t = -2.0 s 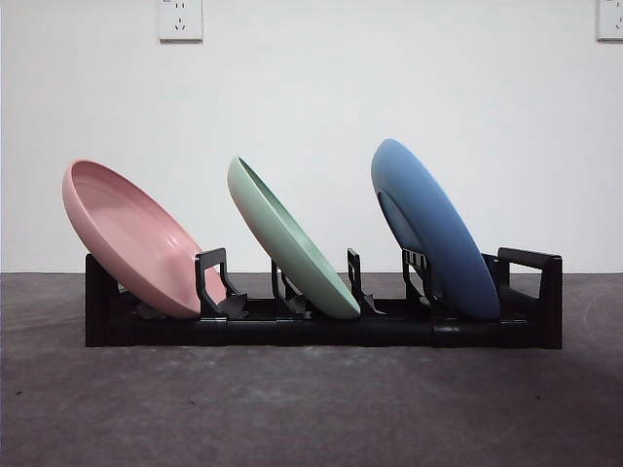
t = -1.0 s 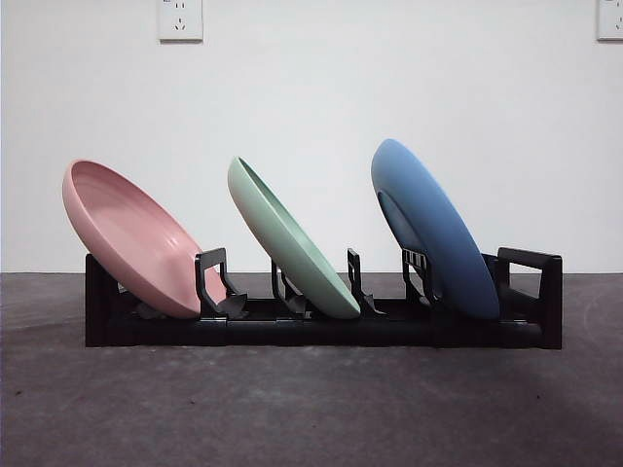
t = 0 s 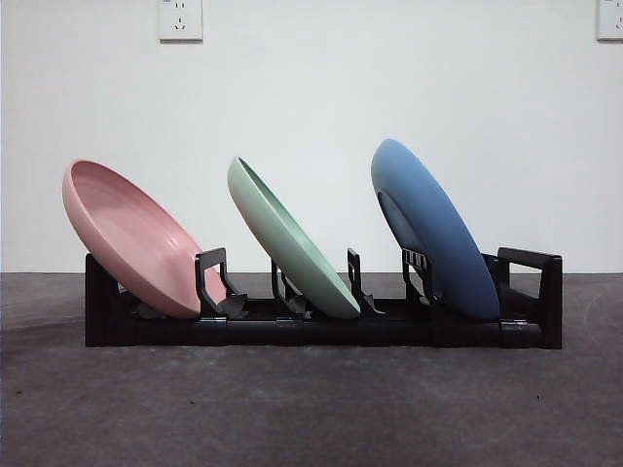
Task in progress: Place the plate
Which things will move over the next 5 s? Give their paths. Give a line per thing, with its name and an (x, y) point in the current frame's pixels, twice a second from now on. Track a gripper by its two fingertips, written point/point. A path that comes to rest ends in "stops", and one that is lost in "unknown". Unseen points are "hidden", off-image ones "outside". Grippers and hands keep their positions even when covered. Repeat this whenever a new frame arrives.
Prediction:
blue plate: (435, 230) (435, 230) (435, 230) (434, 229) (425, 195) (415, 77) (452, 31) (442, 153) (330, 323) (312, 379) (310, 389)
right gripper: outside (578, 42)/(597, 63) (423, 76)/(467, 97) (370, 150)/(399, 157) (372, 130)/(385, 125) (362, 24)/(375, 20) outside (448, 112)/(464, 103) (300, 361)/(318, 344) (291, 359)/(313, 351) (324, 126)/(367, 157)

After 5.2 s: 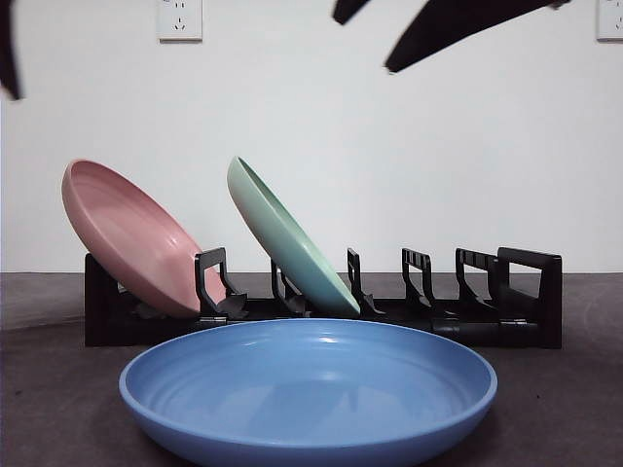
blue plate: (309, 393) (309, 393) (309, 393) (309, 393) (309, 393) (309, 393) (309, 393) (309, 393) (309, 393) (294, 392) (271, 394)
pink plate: (143, 239) (143, 239) (135, 233) (110, 192) (78, 129) (49, 106) (65, 158) (155, 265) (268, 335) (293, 364) (265, 358)
left gripper: (0, 117)/(18, 98) (36, 152)/(94, 139) (59, 183)/(91, 178) (37, 147)/(47, 147) (14, 106)/(22, 105) outside outside outside (95, 329)/(116, 322) (120, 381)/(167, 361) (99, 366)/(192, 331)
right gripper: (339, 21)/(390, 70) (380, 55)/(430, 91) (404, 73)/(454, 104) (427, 88)/(477, 115) (458, 75)/(507, 92) (504, 30)/(552, 41) (524, 6)/(569, 18) outside outside outside outside

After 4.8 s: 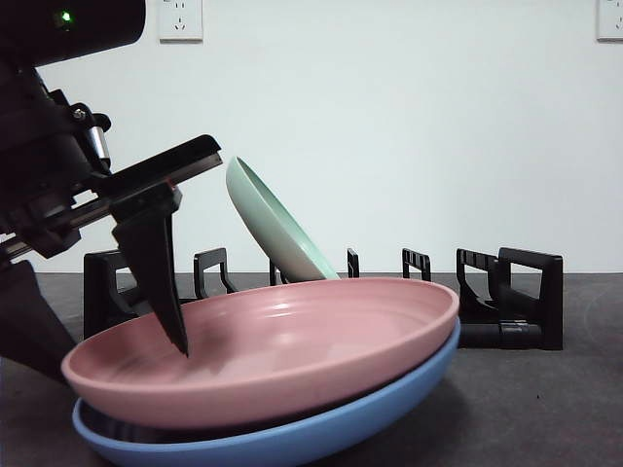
blue plate: (268, 389) (277, 401) stops
pink plate: (262, 353) (271, 365) (273, 384) stops
green plate: (291, 239) (291, 239) (291, 239) (291, 239) (291, 239) (290, 220) (287, 165) (284, 31) (274, 1) (234, 144) (268, 298)
left gripper: (92, 394)/(187, 356) (111, 318)/(200, 286) (83, 224)/(96, 226) outside outside outside outside outside outside outside outside
right gripper: outside outside outside (260, 54)/(308, 83) (194, 116)/(238, 135) (210, 138)/(245, 148) (223, 97)/(241, 95) outside outside (134, 104)/(161, 90) (169, 291)/(193, 274)

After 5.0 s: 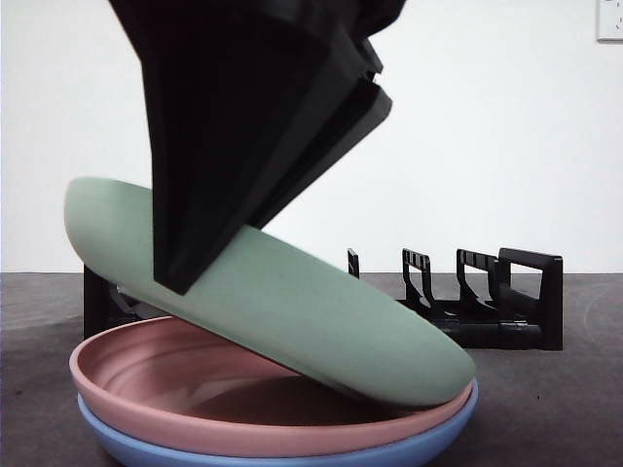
green plate: (268, 295) (264, 366) (277, 361) stops
right gripper: (171, 290)/(195, 272) (131, 301)/(166, 300) (355, 129)/(373, 131) (501, 112)/(533, 112) (514, 112)/(521, 115) (515, 111)/(523, 115) (516, 111)/(523, 115) (515, 111)/(523, 115) (534, 44)/(541, 48) outside outside

